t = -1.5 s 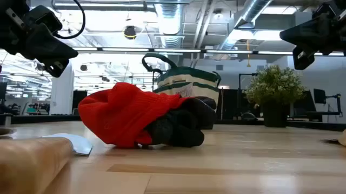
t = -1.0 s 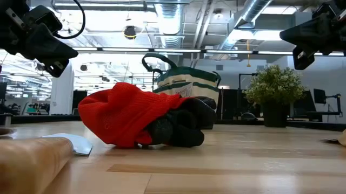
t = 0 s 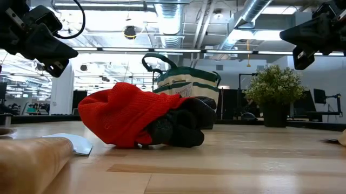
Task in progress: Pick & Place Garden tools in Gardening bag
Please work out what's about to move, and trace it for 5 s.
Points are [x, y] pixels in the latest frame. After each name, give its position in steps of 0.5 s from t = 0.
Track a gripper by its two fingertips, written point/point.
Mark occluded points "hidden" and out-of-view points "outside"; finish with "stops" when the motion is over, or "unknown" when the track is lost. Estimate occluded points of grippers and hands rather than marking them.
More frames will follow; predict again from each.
red and black gardening gloves: [147, 115] [147, 115] [147, 115] [147, 115] [147, 115] [147, 115] [147, 115] [147, 115] [165, 111] [187, 57] [191, 50]
left gripper: [78, 53]/[76, 55] outside outside outside outside [78, 4]/[76, 6] [80, 13]/[78, 16] [79, 13]/[78, 16] [79, 13]/[78, 15] [81, 13]/[80, 15] [83, 12]/[81, 15]
right gripper: [279, 34]/[281, 37] outside outside outside outside [229, 30]/[250, 27] [159, 63]/[188, 48] [141, 93]/[170, 75] [165, 143]/[178, 137] [185, 73]/[195, 71] [185, 58]/[196, 57]

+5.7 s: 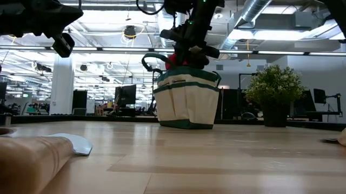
left gripper: [83, 12]/[82, 15] [83, 12]/[82, 14] [83, 12]/[82, 14] [83, 11]/[82, 13] [83, 10]/[82, 12] [86, 13]/[85, 16] [88, 15]/[87, 18] stops
right gripper: [179, 68]/[192, 67] [177, 71]/[191, 70] [176, 71]/[191, 71] [176, 72]/[191, 71] [199, 57]/[211, 57] [242, 64]/[253, 63] [293, 69]/[313, 72] [320, 86]/[344, 91] [325, 113]/[345, 114] [321, 122]/[345, 124] [318, 132]/[345, 134]

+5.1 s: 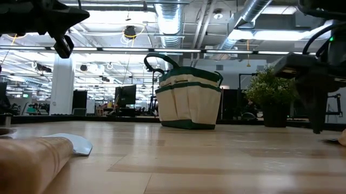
wooden-handled metal trowel: [343, 138] [333, 138] [323, 137] [314, 136] [291, 109] [264, 86] [243, 61] [221, 60] [212, 64] [217, 71] [210, 70]
left gripper: [90, 14]/[89, 16] [90, 15]/[89, 17] [91, 15]/[90, 18] [91, 16]/[90, 19] [92, 16]/[91, 19] [93, 16]/[92, 19] [94, 17]/[93, 20] [95, 20]/[94, 23] [94, 22]/[93, 25] [92, 20]/[91, 23] [91, 20]/[90, 23]
right gripper: [317, 134]/[345, 136] [309, 134]/[330, 135] [301, 135]/[314, 134] [294, 135]/[298, 134] [277, 102]/[281, 102] [259, 72]/[262, 74] [243, 45]/[246, 47] [224, 45]/[226, 47] [214, 51]/[216, 53] [222, 58]/[224, 60] [213, 58]/[215, 60]

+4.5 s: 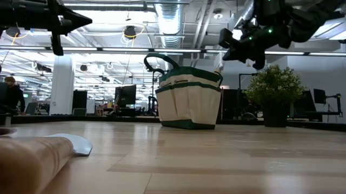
wooden-handled metal trowel: [217, 71] [210, 70] [214, 65] [208, 67] [202, 66] [200, 67] [199, 74] [198, 81] hidden hidden hidden
left gripper: [92, 20]/[91, 23] [91, 20]/[90, 23] [91, 20]/[90, 22] [95, 22]/[94, 24] [99, 23]/[98, 26] [99, 23]/[98, 26] [99, 22]/[98, 25] [99, 21]/[98, 24] [99, 20]/[98, 22] [100, 16]/[99, 18] [100, 12]/[99, 15]
right gripper: [222, 58]/[224, 60] [213, 58]/[215, 60] [217, 53]/[219, 55] [212, 56]/[214, 58] [207, 55]/[208, 58] [205, 57]/[207, 59] [202, 63]/[204, 65] [199, 72]/[202, 75] [203, 72]/[207, 76] [209, 60]/[215, 65] [226, 51]/[233, 59]

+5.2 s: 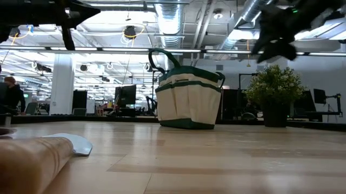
slim wooden-handled garden tool: [3, 133] [3, 133] [3, 133] [3, 133] [3, 133] [3, 133] hidden hidden [36, 104] [95, 60] [127, 35]
left gripper: [101, 10]/[99, 12] [128, 13]/[125, 15] outside outside outside outside [6, 139]/[0, 138] [10, 124]/[10, 124] [61, 89]/[58, 90] [105, 41]/[102, 42] [127, 13]/[125, 15]
right gripper: [251, 54]/[257, 63] [282, 53]/[288, 64] [294, 51]/[297, 62] [291, 51]/[294, 63] [287, 51]/[290, 64] [288, 54]/[291, 67] [289, 57]/[292, 68] [288, 57]/[291, 68] [281, 56]/[284, 66] [272, 52]/[275, 62] [266, 50]/[269, 60]

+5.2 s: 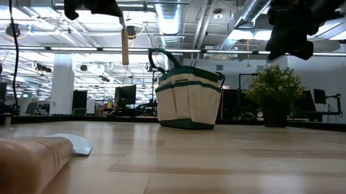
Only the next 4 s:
slim wooden-handled garden tool: [124, 37] [153, 11] [151, 20] [140, 39] [139, 56] [150, 65] [156, 67] [158, 77] [160, 87]
left gripper: [123, 15]/[121, 17] outside outside outside [134, 37]/[132, 39] [145, 47]/[143, 50] [151, 50]/[149, 53] [153, 59]/[152, 61] [156, 67]/[154, 70]
right gripper: [266, 50]/[269, 60] [262, 52]/[266, 61] [257, 53]/[261, 62] [252, 55]/[257, 62] stops

